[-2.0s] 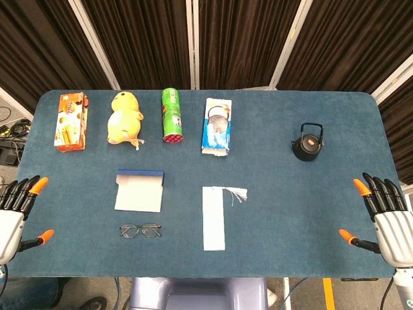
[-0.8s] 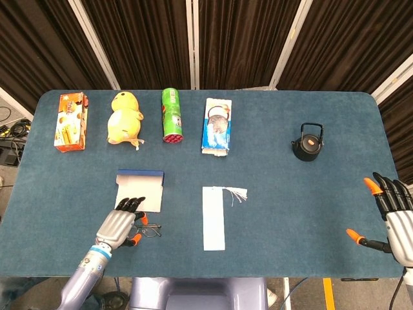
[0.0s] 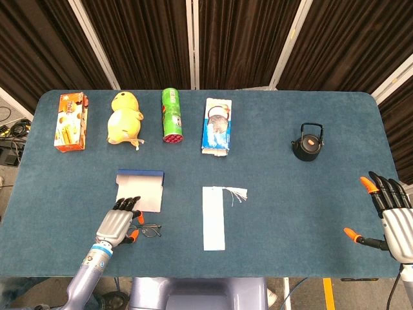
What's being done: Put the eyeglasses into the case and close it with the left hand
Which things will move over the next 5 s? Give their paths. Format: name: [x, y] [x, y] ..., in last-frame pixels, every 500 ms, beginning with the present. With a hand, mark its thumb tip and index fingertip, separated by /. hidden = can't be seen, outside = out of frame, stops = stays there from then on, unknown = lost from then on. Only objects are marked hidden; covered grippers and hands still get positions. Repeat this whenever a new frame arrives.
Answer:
thin-framed eyeglasses: [140, 231] [140, 231] [138, 232] [140, 203] [141, 187] [143, 186] [143, 186] [143, 186] [145, 185] [142, 182] [142, 180]
left robot hand: [137, 231]/[142, 223] [138, 231]/[141, 227] [137, 230]/[139, 229] [138, 205]/[140, 203] [139, 188]/[141, 187] [142, 190]/[146, 163] [142, 194]/[146, 152] [148, 198]/[156, 157] [150, 194]/[157, 154] [145, 188]/[151, 148] [145, 183]/[150, 143]

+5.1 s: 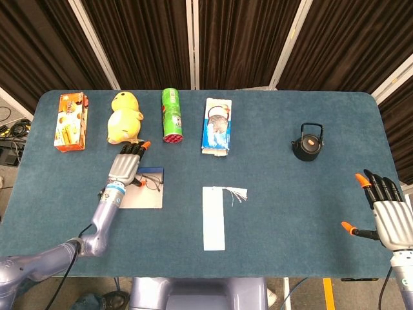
thin-framed eyeglasses: [142, 180] [144, 176] [144, 172] [144, 172] [144, 172] [144, 172] [144, 172] [144, 171] [145, 168] [145, 171] [140, 188]
blue glasses case: [140, 187] [142, 186] [142, 183] [142, 183] [142, 183] [142, 183] [142, 183] [142, 181] [142, 175] [143, 176] [139, 188]
left robot hand: [145, 182]/[150, 142] [147, 176]/[152, 138] [147, 174]/[154, 140] [137, 198]/[146, 166] [134, 204]/[141, 181] [139, 205]/[145, 185] [141, 204]/[147, 184] [140, 201]/[146, 183] [136, 192]/[142, 180] [136, 189]/[141, 182] [129, 195]/[132, 192]

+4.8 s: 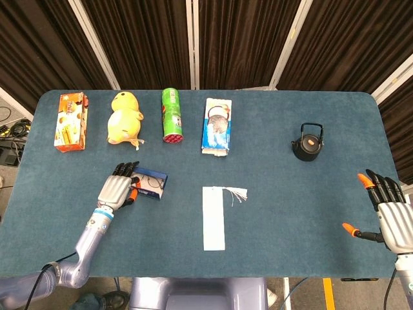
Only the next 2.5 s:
thin-framed eyeglasses: [145, 180] [133, 200] hidden hidden hidden hidden
blue glasses case: [144, 181] [132, 198] [134, 203] stops
left robot hand: [136, 190]/[139, 187] [119, 201]/[123, 200] [124, 202]/[128, 200] [129, 197]/[137, 174] [129, 207]/[142, 171] [129, 213]/[143, 184]

